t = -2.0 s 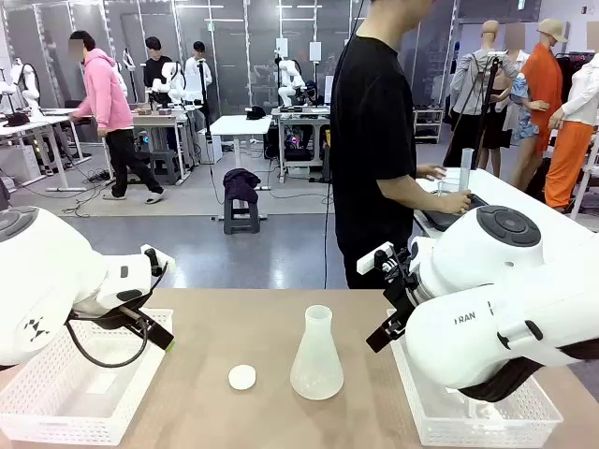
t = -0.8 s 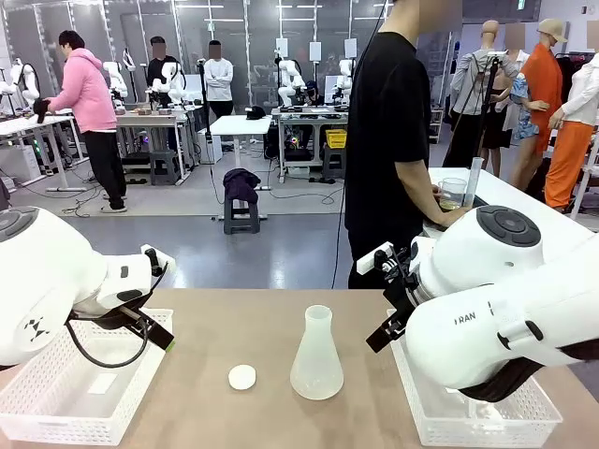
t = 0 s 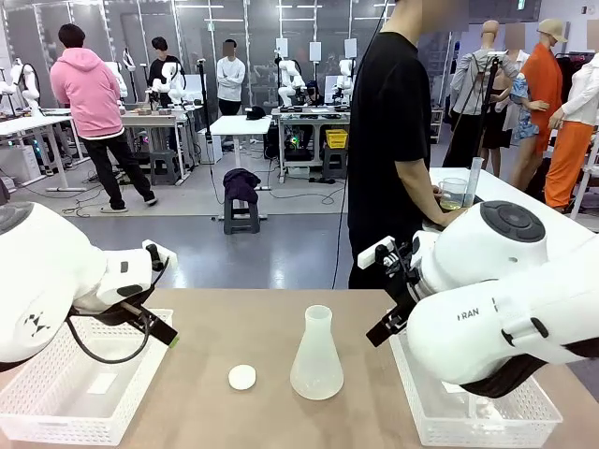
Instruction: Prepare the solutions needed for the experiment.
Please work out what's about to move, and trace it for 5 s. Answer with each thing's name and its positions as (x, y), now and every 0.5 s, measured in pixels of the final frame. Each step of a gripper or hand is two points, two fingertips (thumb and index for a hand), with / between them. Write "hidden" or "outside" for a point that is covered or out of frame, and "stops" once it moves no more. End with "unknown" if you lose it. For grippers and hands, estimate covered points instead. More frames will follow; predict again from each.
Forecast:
plastic graduated cylinder: (472, 188) (472, 188) (472, 188) (472, 188) (470, 186) (464, 181) (408, 184) (334, 195) (304, 212) (274, 228) (253, 241)
clear plastic beaker with handle: (452, 194) (452, 194) (452, 194) (453, 194) (455, 192) (457, 189) (443, 190) (395, 202) (375, 222) (355, 242) (342, 257)
hand on the left: (470, 210)/(471, 219) (469, 209)/(470, 219) (468, 209)/(469, 218) (468, 208)/(469, 218) (467, 202)/(469, 213) (463, 192)/(467, 202) (410, 190)/(413, 201) (339, 200)/(338, 215) (311, 217)/(308, 233) (284, 233)/(278, 250) (265, 247)/(257, 264)
hand on the right: (438, 194)/(442, 191) (438, 193)/(442, 191) (438, 193)/(442, 191) (439, 193)/(445, 191) (440, 188)/(447, 188) (440, 181)/(446, 179) (431, 174)/(445, 175) (396, 183)/(407, 185) (380, 201)/(391, 206) (363, 219)/(375, 227) (352, 232)/(363, 242)
robot's left gripper: (175, 346)/(144, 326) (174, 299)/(146, 292) (131, 260)/(117, 291) (123, 249)/(119, 293) (119, 252)/(114, 296) stops
robot's right gripper: (406, 318)/(373, 341) (387, 295)/(349, 304) (381, 288)/(355, 252) (394, 289)/(375, 243) (397, 291)/(378, 245) (452, 294)/(414, 275) (502, 260)/(472, 283) (519, 250)/(512, 289) (518, 251)/(510, 290) (489, 235)/(501, 276) (487, 241)/(505, 280)

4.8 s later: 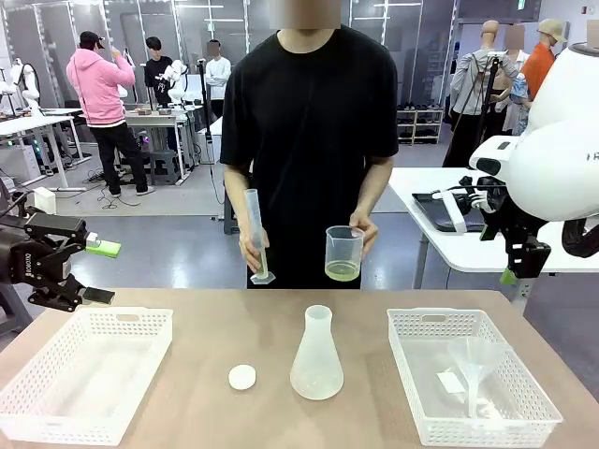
translucent plastic funnel: (475, 369) (475, 369) (475, 369) (475, 369) (475, 369) (475, 369) (475, 369) (475, 369) (477, 371) (471, 365) (469, 339)
plastic graduated cylinder: (256, 238) (249, 246) (241, 254) stops
clear plastic beaker with handle: (343, 254) (339, 262) (334, 270) (330, 272) (328, 272) (326, 272) (326, 272) (325, 269) (323, 269) stops
hand on the left: (268, 243)/(260, 261) (260, 252)/(252, 268) (253, 260)/(244, 276) (255, 263)/(247, 277) (255, 263)/(247, 277) stops
hand on the right: (354, 230)/(365, 239) (348, 235)/(360, 246) (343, 239)/(356, 252) (338, 241)/(352, 253) (337, 242)/(351, 254) (336, 243)/(349, 254) (335, 242)/(348, 252) (334, 239)/(347, 250) stops
robot's right gripper: (488, 242)/(505, 281) (486, 242)/(504, 281) (480, 269)/(500, 303) (480, 292)/(499, 321) (475, 313)/(495, 340) (471, 327)/(491, 352) (472, 338)/(492, 363) (474, 352)/(487, 369) (478, 359)/(482, 364) (479, 354)/(481, 356) (479, 346)/(480, 347)

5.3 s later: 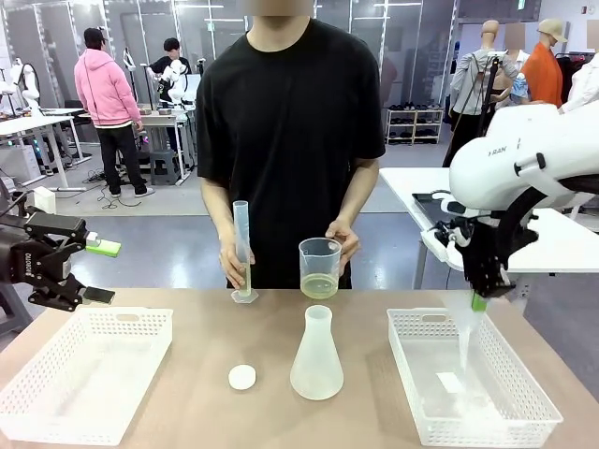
translucent plastic funnel: (469, 320) (468, 276) (467, 242) (468, 245) (404, 228) (318, 218) (303, 229) (304, 234) (306, 241) (310, 254) (313, 265)
robot's right gripper: (477, 312)/(478, 313) (476, 257)/(477, 258) (481, 237)/(482, 239) (482, 241)/(484, 242) (419, 222)/(420, 224) (340, 215)/(342, 217) (324, 227)/(326, 229) (326, 230)/(327, 231) (327, 237)/(329, 239) (329, 252)/(331, 253) (332, 263)/(334, 265)

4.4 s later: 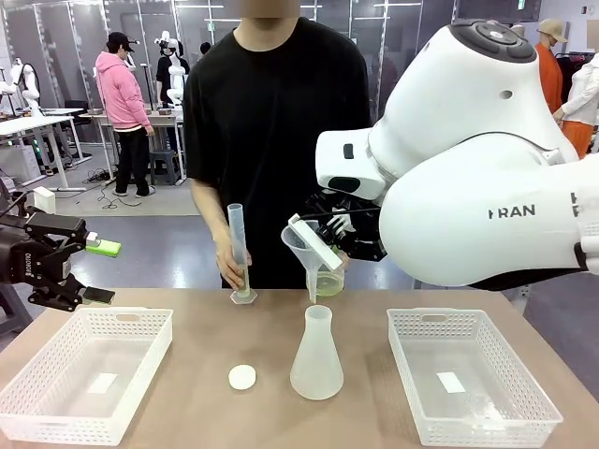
translucent plastic funnel: (309, 252) (312, 263) (316, 274) (318, 284) (319, 293) (321, 301) stops
clear plastic beaker with handle: (325, 267) (327, 265) (330, 264) (331, 264) (331, 265) (330, 266) (334, 266) (338, 265) (341, 264) (344, 260) (352, 254)
hand on the left: (251, 261)/(243, 276) (250, 263)/(243, 278) (250, 266)/(243, 280) (251, 268)/(243, 281) (252, 270)/(244, 282) (253, 272)/(245, 283) (254, 270)/(247, 282) (254, 268)/(246, 280) (253, 266)/(246, 280) (248, 257)/(244, 275) (245, 247)/(245, 268)
hand on the right: (334, 238)/(346, 252) (336, 236)/(349, 250) (339, 235)/(352, 249) (340, 235)/(353, 248) (340, 236)/(353, 249) (340, 237)/(353, 250) (344, 237)/(357, 249) (348, 236)/(361, 248) (351, 234)/(363, 245) (353, 232)/(365, 242) (358, 228)/(369, 235)
robot's right gripper: (329, 249)/(331, 251) (332, 261)/(333, 263) (334, 272)/(335, 274) (335, 286)/(336, 288) (330, 284)/(340, 298) (327, 278)/(345, 304) (325, 277)/(346, 306) (326, 277)/(346, 306) (322, 275)/(343, 304) (338, 251)/(359, 284) (383, 242)/(390, 280)

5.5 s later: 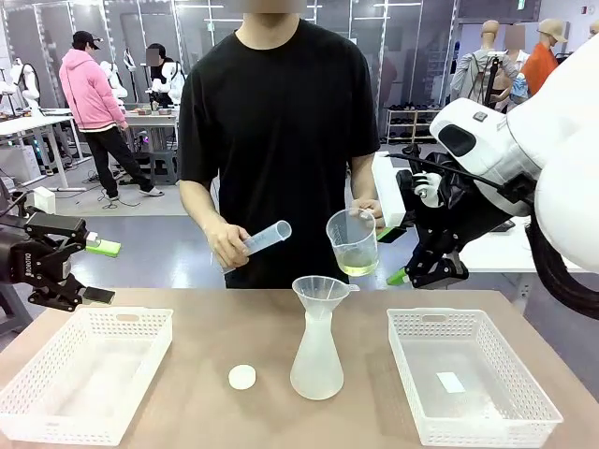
clear plastic beaker with handle: (353, 242) (355, 250) (354, 254) (353, 257) (352, 256) (353, 253) stops
hand on the left: (248, 234)/(249, 254) (253, 239)/(251, 260) (256, 239)/(253, 262) (256, 239)/(253, 262) (257, 238)/(253, 260) (256, 235)/(252, 258) (257, 231)/(251, 254) (258, 223)/(251, 244) (259, 224)/(252, 246) (259, 226)/(253, 249) (253, 235)/(246, 253)
hand on the right: (355, 210)/(368, 216) (355, 215)/(367, 222) (346, 224)/(361, 227) (342, 229)/(357, 230) (336, 229)/(352, 228) (333, 228)/(349, 225) (329, 228)/(343, 224) (321, 229)/(330, 225) (325, 225)/(337, 222) (329, 221)/(343, 218) (335, 223)/(348, 221)
robot's right gripper: (384, 241)/(391, 280) (415, 266)/(410, 290) (409, 282)/(401, 276) (389, 288)/(387, 260) (398, 296)/(394, 267) stops

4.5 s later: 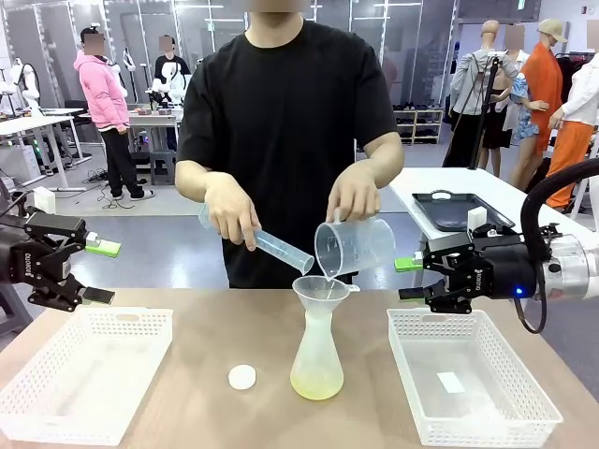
plastic graduated cylinder: (256, 239) (248, 243) (241, 247) (233, 252) (282, 245) (331, 238) (411, 283) (420, 302) stops
clear plastic beaker with handle: (354, 247) (352, 249) (350, 251) (348, 254) (387, 260) (426, 266) (467, 310) (467, 331) stops
hand on the left: (259, 226)/(253, 249) (253, 235)/(246, 253) (246, 244)/(240, 256) (240, 253)/(234, 260) (287, 246)/(285, 258) (335, 240)/(337, 255) (412, 278)/(417, 297) (419, 297)/(424, 312) (346, 278)/(348, 288) (222, 279)/(218, 292) (217, 286)/(213, 299)
hand on the right: (329, 221)/(343, 218) (335, 223)/(348, 221) (340, 225)/(353, 225) (345, 226)/(358, 228) (380, 233)/(395, 235) (414, 239)/(432, 243) (456, 272)/(471, 282) (464, 294)/(483, 301) (444, 278)/(461, 290) (352, 275)/(356, 286) (346, 274)/(349, 285)
robot's right gripper: (398, 294)/(395, 265) (398, 294)/(395, 265) (398, 294)/(395, 265) (403, 286)/(393, 263) (415, 270)/(392, 260) (424, 280)/(397, 279) (423, 279)/(397, 278) (408, 273)/(386, 278) (380, 248)/(361, 254) (354, 252)/(338, 260) (357, 250)/(341, 258)

